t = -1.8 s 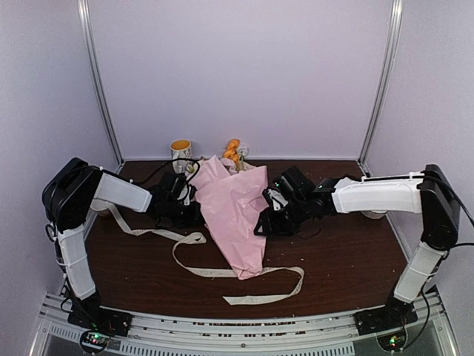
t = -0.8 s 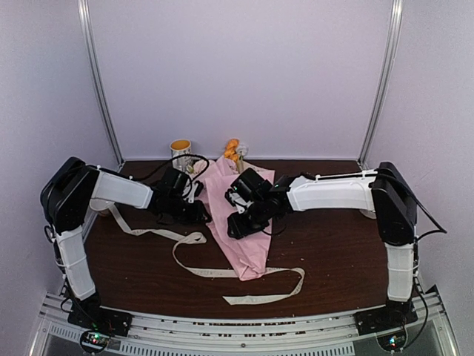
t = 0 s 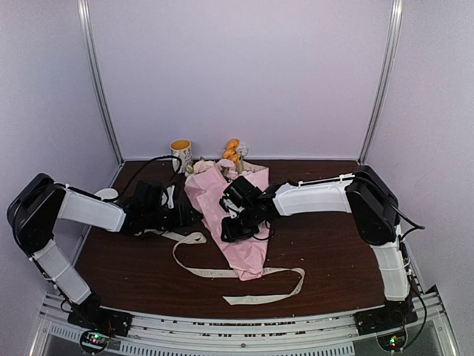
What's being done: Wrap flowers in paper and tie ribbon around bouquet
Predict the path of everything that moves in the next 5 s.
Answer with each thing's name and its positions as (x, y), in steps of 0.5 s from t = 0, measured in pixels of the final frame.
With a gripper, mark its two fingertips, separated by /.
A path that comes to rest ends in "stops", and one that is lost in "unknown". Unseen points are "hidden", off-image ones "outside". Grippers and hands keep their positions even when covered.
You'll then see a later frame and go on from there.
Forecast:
cream printed ribbon: (206, 264) (206, 264) (206, 264) (206, 264) (206, 264) (204, 263) (231, 234) (248, 202) (235, 226) (219, 227) (216, 227)
robot's left gripper: (189, 220)/(202, 216) (197, 226)/(215, 219) (211, 224)/(218, 221) (215, 225)/(215, 225) (214, 223)/(214, 223) (212, 221)/(213, 221) (211, 224)/(211, 224) (211, 227)/(211, 227) (211, 229)/(212, 229) (189, 201)/(208, 197) (145, 227)/(163, 220)
robot's right gripper: (223, 239)/(232, 237) (222, 240)/(231, 239) (221, 239)/(229, 239) (230, 236)/(241, 235) (299, 279)/(318, 272) (290, 271)/(291, 271) (308, 174)/(309, 174) (240, 135)/(241, 136) (228, 228)/(228, 228) (230, 234)/(231, 234) (230, 234)/(231, 234)

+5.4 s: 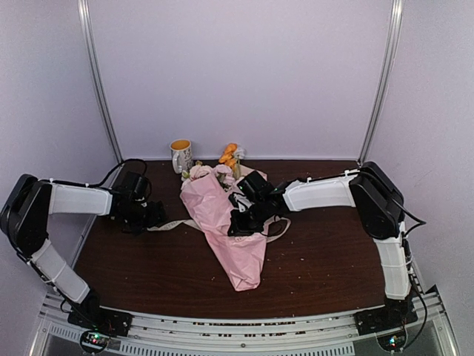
cream printed ribbon: (216, 227) (218, 227) (219, 226) (219, 226) (222, 226) (231, 226) (238, 224) (241, 222) stops
robot's left gripper: (147, 228)/(168, 218) (157, 228)/(171, 221) (168, 224)/(168, 224) (166, 214)/(181, 212) (174, 226)/(174, 226) (194, 196)/(194, 197) (223, 210)/(223, 210) (223, 220)/(223, 220) stops
robot's right gripper: (230, 234)/(231, 234) (230, 234)/(231, 234) (231, 234)/(232, 234) (231, 234)/(232, 234) (231, 235)/(232, 235) (231, 235)/(231, 235) (234, 233)/(235, 233) (231, 186)/(231, 186) (229, 192)/(240, 194) (238, 204)/(244, 204) (229, 220)/(242, 218)

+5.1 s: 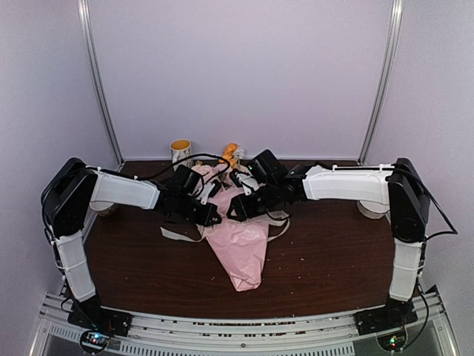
cream printed ribbon: (241, 221) (241, 223) (240, 224) (239, 225) (235, 228) (234, 229) (234, 229) (234, 229) stops
robot's left gripper: (220, 221)/(220, 221) (216, 222)/(217, 222) (217, 225)/(217, 225) (229, 225)/(229, 225) (231, 223)/(231, 224) (230, 226)/(230, 226) (230, 226)/(230, 226) (226, 224)/(231, 227) (216, 211)/(220, 214) (210, 211)/(218, 216) (218, 212)/(223, 215)
robot's right gripper: (228, 216)/(241, 213) (235, 230)/(236, 229) (218, 221)/(219, 221) (218, 216)/(220, 216) (222, 209)/(228, 211) (229, 212)/(235, 215) (225, 213)/(232, 217) (227, 218)/(228, 219) (233, 218)/(234, 218) stops

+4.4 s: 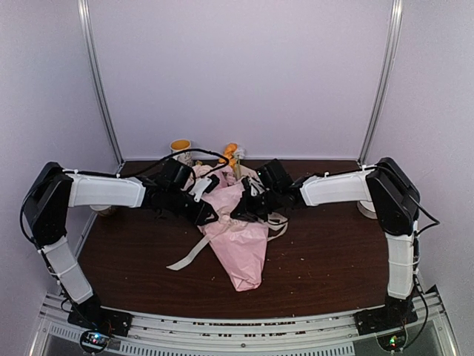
robot's left gripper: (211, 215)/(217, 219) (217, 208)/(226, 213) (214, 217)/(214, 217) (205, 198)/(205, 198) (211, 232)/(215, 239) (221, 213)/(229, 225) (221, 219)/(227, 227) (223, 219)/(224, 219) (217, 214)/(217, 214) stops
robot's right gripper: (232, 216)/(233, 216) (233, 217)/(234, 217) (243, 217)/(244, 217) (247, 216)/(247, 216) (246, 215)/(247, 216) (246, 215)/(246, 216) (246, 214)/(246, 214) (249, 218)/(249, 218) (260, 221)/(266, 222) (247, 222)/(256, 223) (243, 225)/(243, 225)

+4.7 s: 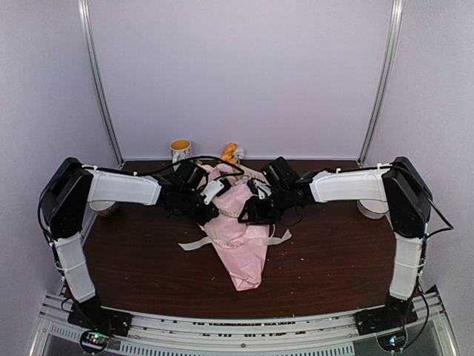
cream printed ribbon: (236, 232) (238, 232) (241, 233) (244, 233) (248, 232) (248, 230) (247, 227) (247, 227) (246, 229) (244, 231) (240, 234)
robot's left gripper: (217, 215)/(217, 215) (219, 216)/(219, 217) (221, 225)/(221, 225) (222, 227)/(222, 227) (220, 227)/(220, 227) (218, 223)/(218, 223) (214, 211)/(214, 211) (214, 210)/(214, 210) (214, 210)/(215, 210) (207, 217)/(207, 217) (204, 239)/(204, 239)
robot's right gripper: (239, 221)/(249, 223) (248, 211)/(249, 211) (250, 201)/(253, 201) (262, 206)/(269, 204) (277, 203)/(285, 201) (265, 221)/(276, 218) (268, 216)/(279, 213) (262, 213)/(271, 210) (257, 228)/(267, 224) (260, 221)/(261, 221) (252, 208)/(252, 208)

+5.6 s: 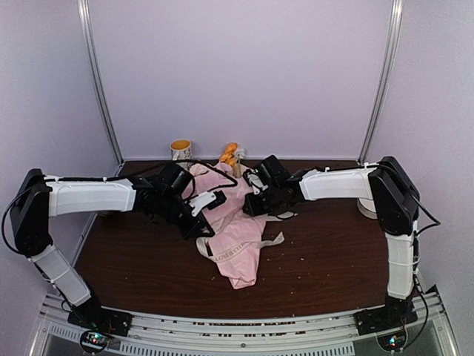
robot's left gripper: (213, 234)/(213, 234) (217, 213)/(217, 213) (217, 214)/(217, 214) (217, 213)/(217, 214) (215, 212)/(215, 212) (216, 213)/(217, 213) (203, 200)/(215, 209) (189, 212)/(202, 221) (193, 225)/(205, 229) (205, 236)/(207, 236) (190, 230)/(190, 230)
robot's right gripper: (245, 210)/(251, 208) (243, 227)/(251, 225) (241, 221)/(248, 218) (236, 222)/(246, 217) (243, 228)/(244, 227) (232, 225)/(233, 225) (239, 231)/(240, 231) (242, 230)/(243, 230) (241, 231)/(242, 231) (242, 232)/(243, 232) (265, 226)/(266, 226)

